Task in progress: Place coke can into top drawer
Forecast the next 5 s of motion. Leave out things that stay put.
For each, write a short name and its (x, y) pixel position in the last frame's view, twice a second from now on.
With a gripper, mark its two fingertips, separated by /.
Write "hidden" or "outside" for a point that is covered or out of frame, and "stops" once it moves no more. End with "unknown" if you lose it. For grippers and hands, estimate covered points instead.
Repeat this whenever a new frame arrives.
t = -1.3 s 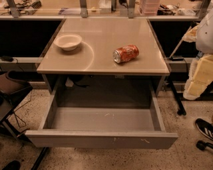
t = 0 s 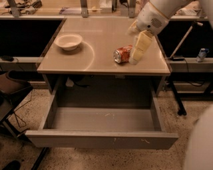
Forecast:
red coke can: (126, 54) (126, 54) (126, 54) (126, 54) (126, 54) (126, 54) (126, 54) (126, 55) (125, 57) (128, 55) (123, 38)
robot gripper: (132, 63)/(127, 33) (127, 61)/(124, 32) (122, 58)/(121, 30) (118, 59)/(120, 32) (116, 61)/(121, 34) (118, 65)/(122, 41) (119, 66)/(122, 45) (119, 65)/(120, 49) (118, 65)/(118, 55) (120, 61)/(120, 50) (115, 41)/(117, 27)

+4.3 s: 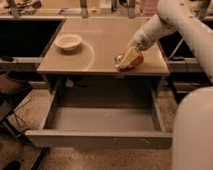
red coke can: (129, 61) (125, 43) (120, 35) (113, 38) (109, 60) (109, 80) (113, 89) (118, 99) (113, 112) (107, 123) (106, 124)
robot gripper: (121, 67)/(121, 57) (116, 47)/(118, 35) (111, 38)/(114, 24) (104, 41)/(108, 27) (100, 64)/(104, 49) (101, 84)/(105, 69) (106, 93)/(109, 79) (111, 103)/(114, 89) (107, 116)/(110, 104) (101, 128)/(104, 116) (100, 129)/(103, 117)

